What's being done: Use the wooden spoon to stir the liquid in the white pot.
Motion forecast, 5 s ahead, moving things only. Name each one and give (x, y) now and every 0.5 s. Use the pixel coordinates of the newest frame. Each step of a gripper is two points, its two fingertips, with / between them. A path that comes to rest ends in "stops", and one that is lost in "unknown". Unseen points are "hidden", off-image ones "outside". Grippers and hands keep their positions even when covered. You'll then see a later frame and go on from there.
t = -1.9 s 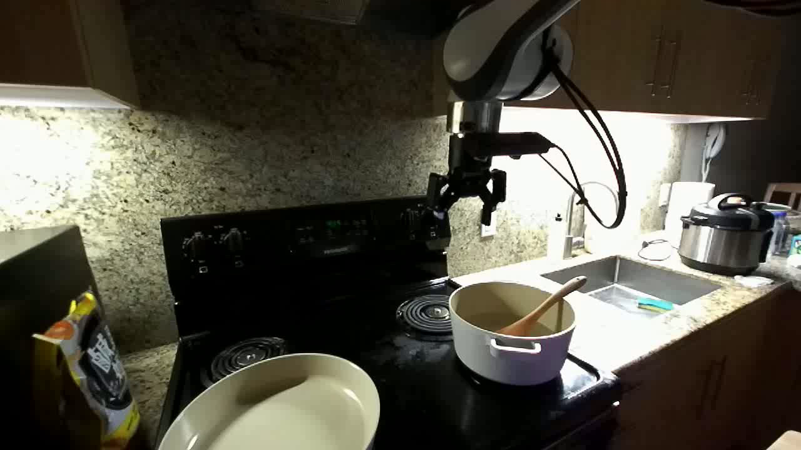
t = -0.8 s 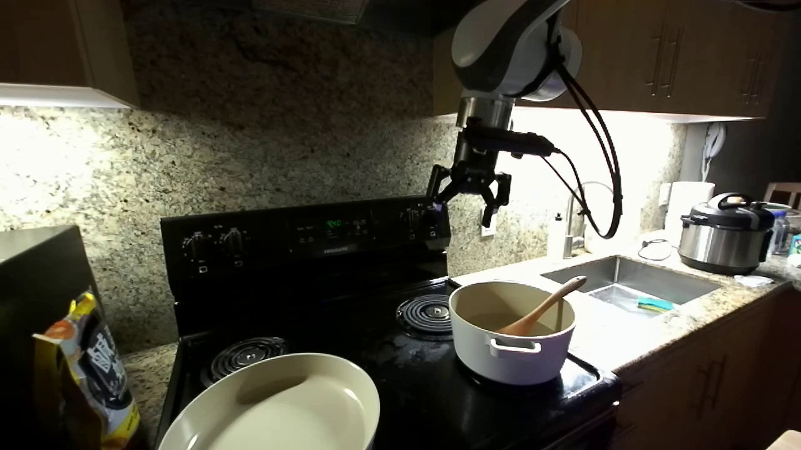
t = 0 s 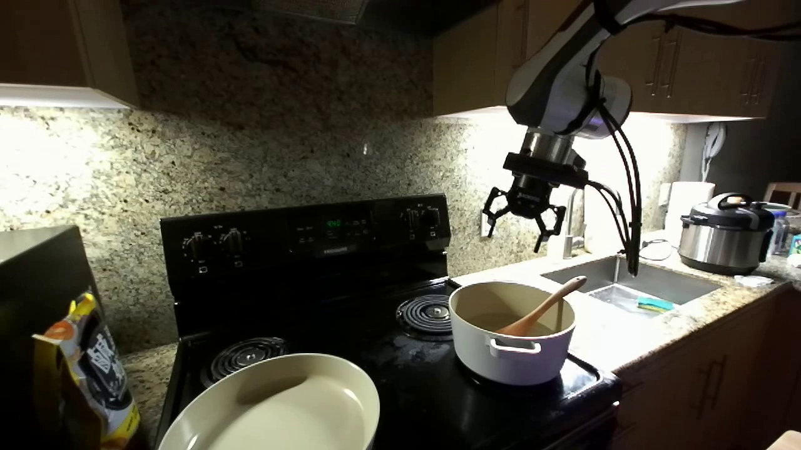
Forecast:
gripper: (534, 251)/(492, 238) (534, 264)/(494, 248) (570, 271)/(528, 254) (592, 286)/(548, 270) (598, 299)/(554, 283) (591, 301)/(560, 289) (573, 296)/(563, 292) (582, 295)/(556, 285) (587, 294)/(549, 278) (578, 300)/(556, 290) (571, 298)/(561, 293)

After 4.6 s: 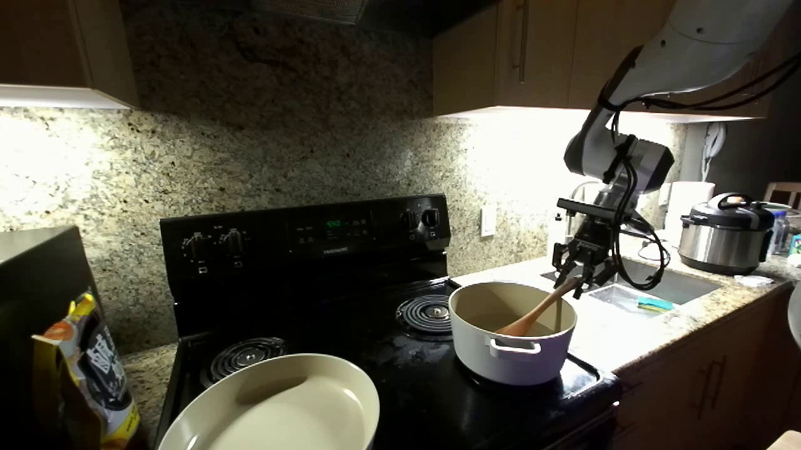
wooden spoon: (532, 316) (533, 316) (534, 316) (534, 316) (533, 313) (529, 310) (524, 308) (520, 305) (523, 305) (537, 304) (535, 305)
gripper: (576, 299)/(557, 291) (573, 299)/(559, 292) (582, 300)/(554, 287) (572, 298)/(562, 293) (572, 294)/(561, 289) (569, 280)/(559, 274) (560, 266)/(550, 262) (548, 271)/(537, 268) (546, 269)/(535, 267) (564, 263)/(553, 261) (554, 265)/(543, 263)

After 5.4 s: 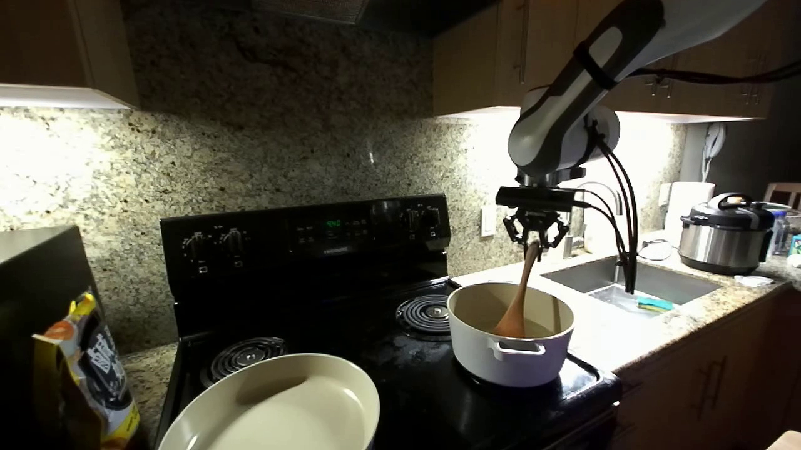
wooden spoon: (518, 300) (503, 290) (514, 295) (519, 303) (515, 304) (517, 295) (524, 300) (518, 299) (508, 294) (515, 293) (518, 294)
gripper: (539, 261)/(528, 259) (529, 251)/(518, 248) (545, 255)/(534, 252) (551, 265)/(540, 261) (538, 270)/(527, 267) (547, 254)/(537, 250) (556, 254)/(545, 251) (537, 258)/(526, 256) (522, 248)/(512, 245) (537, 246)/(527, 243) (548, 249)/(538, 247)

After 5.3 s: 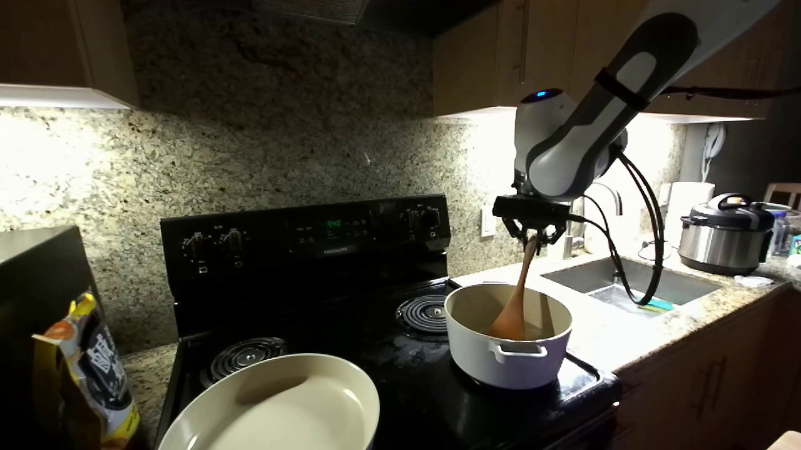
wooden spoon: (517, 296) (499, 291) (508, 288) (519, 291) (514, 297) (519, 294) (527, 290) (526, 288) (515, 289) (504, 290) (508, 294)
gripper: (538, 253)/(527, 251) (517, 251)/(506, 248) (534, 244)/(523, 241) (545, 246)/(534, 243) (534, 254)/(523, 252) (529, 246)/(518, 243) (545, 235)/(534, 232) (550, 248)/(538, 246) (528, 257)/(516, 255) (516, 246)/(505, 245) (534, 248)/(524, 247)

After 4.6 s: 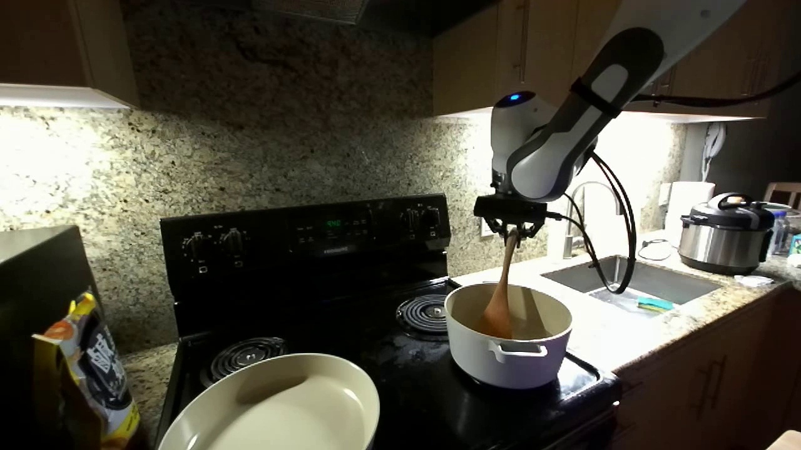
wooden spoon: (502, 290) (509, 295) (511, 299) (501, 300) (507, 299) (514, 298) (513, 302) (503, 296) (511, 294) (511, 301) (509, 309)
gripper: (518, 246)/(508, 245) (537, 249)/(526, 247) (525, 260)/(514, 258) (507, 259)/(496, 258) (512, 247)/(502, 245) (530, 247)/(519, 246) (524, 261)/(513, 260) (514, 253)/(504, 252) (526, 249)/(516, 247) (538, 256)/(528, 255) (522, 270)/(511, 269)

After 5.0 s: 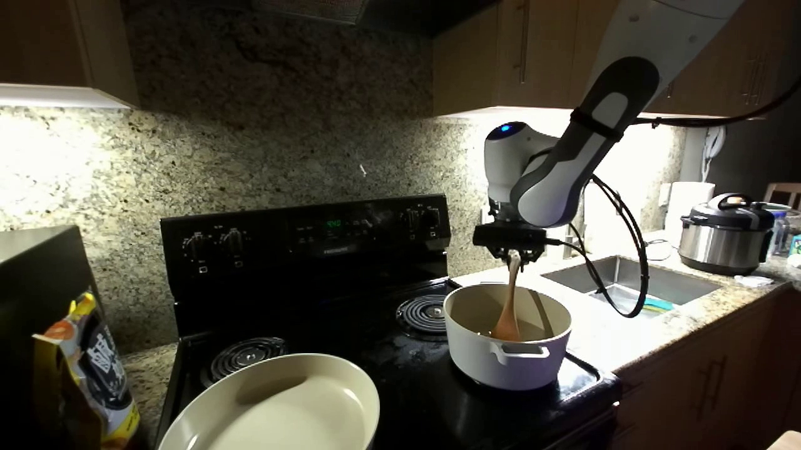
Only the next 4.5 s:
gripper: (522, 270)/(511, 269) (514, 257)/(504, 255) (533, 252)/(523, 251) (535, 263)/(525, 261) (532, 276)/(522, 274) (530, 280)/(519, 277) (535, 274)/(508, 265) (540, 288)/(501, 278) (579, 281)/(535, 275) (641, 247)/(597, 249)

